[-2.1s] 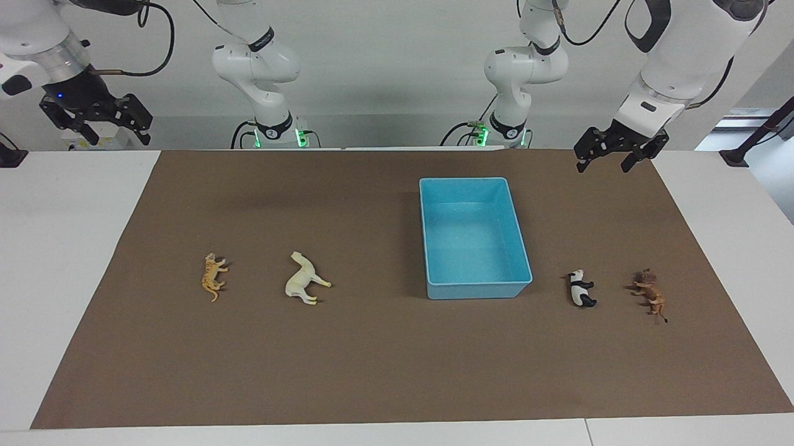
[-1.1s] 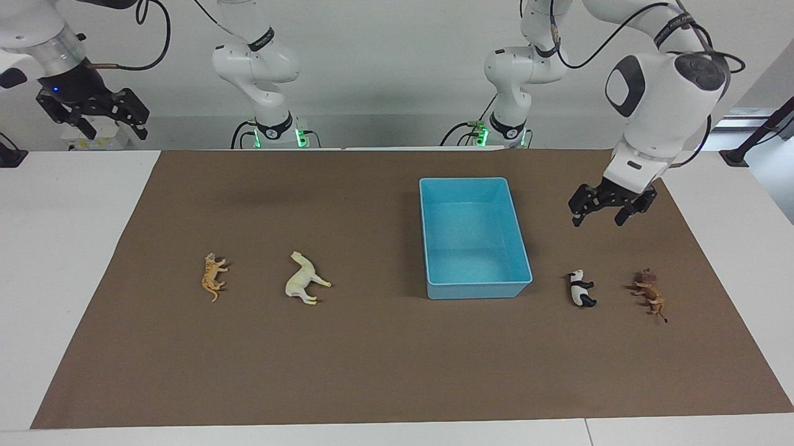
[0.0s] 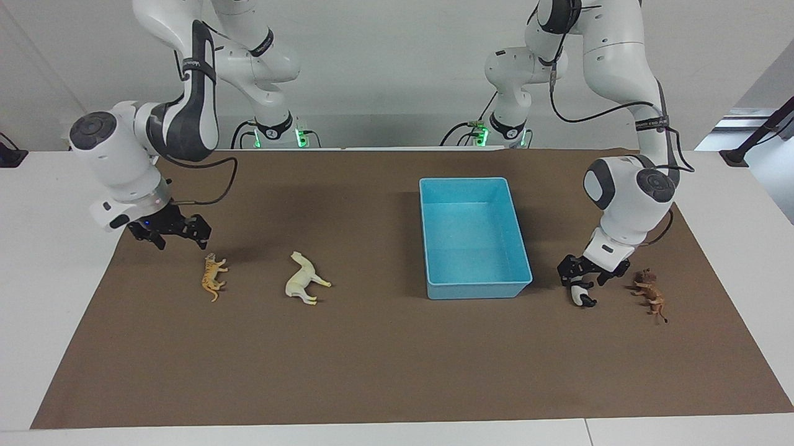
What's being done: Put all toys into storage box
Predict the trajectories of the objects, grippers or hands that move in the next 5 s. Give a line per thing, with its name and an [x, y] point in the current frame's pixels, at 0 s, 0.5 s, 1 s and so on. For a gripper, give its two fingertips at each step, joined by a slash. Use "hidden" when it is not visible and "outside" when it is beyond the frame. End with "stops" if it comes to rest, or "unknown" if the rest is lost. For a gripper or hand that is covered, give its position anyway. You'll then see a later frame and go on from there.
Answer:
orange toy tiger: [215, 275] [215, 275] [213, 278] [213, 279] [217, 276] [250, 240] [366, 207] [446, 207] [461, 230] [459, 229] [467, 223]
black and white toy panda: [581, 289] [581, 289] [583, 286] [574, 230] [482, 227] [460, 232] stops
robot's left gripper: [566, 284]/[600, 284] [563, 290]/[594, 289] [572, 288]/[591, 287] [558, 219]/[581, 218] [481, 207]/[513, 205] [539, 219]/[577, 218] [636, 255]/[674, 253] [651, 283]/[686, 281] [639, 288]/[673, 285] [631, 290]/[661, 288] [633, 291]/[656, 289]
robot's right gripper: [164, 248]/[203, 248] [185, 276]/[222, 273] [193, 282]/[229, 277] [206, 283]/[220, 281] [202, 281]/[216, 279] [220, 237]/[235, 237] [367, 199]/[382, 203] [443, 208]/[456, 213] [440, 202]/[467, 217] [340, 233]/[376, 252] [290, 273]/[322, 289]

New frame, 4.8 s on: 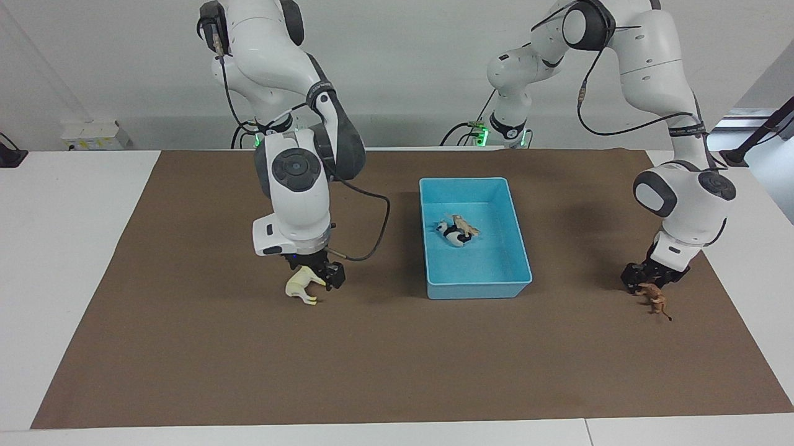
cream toy horse: [304, 279] [304, 279] [303, 280] [301, 278] [323, 256] [408, 228] [470, 223] [470, 255] stops
brown toy lion: [651, 294] [657, 267] [551, 224] [511, 243] [492, 251] stops
robot's left gripper: [633, 292]/[656, 290] [636, 263]/[660, 260] [505, 214]/[529, 208] [482, 208]/[515, 198] [555, 194]/[591, 188] [601, 157]/[640, 152] [595, 154]/[634, 149] [595, 154]/[634, 151] [587, 152]/[627, 151] stops
robot's right gripper: [295, 269]/[328, 288] [279, 273]/[310, 285] [280, 278]/[310, 290] [290, 282]/[305, 287] [294, 256]/[309, 262] [406, 223]/[422, 229] [461, 217]/[476, 222] [434, 209]/[468, 225] [256, 217]/[300, 228] [143, 226]/[191, 227] [107, 177]/[150, 175]

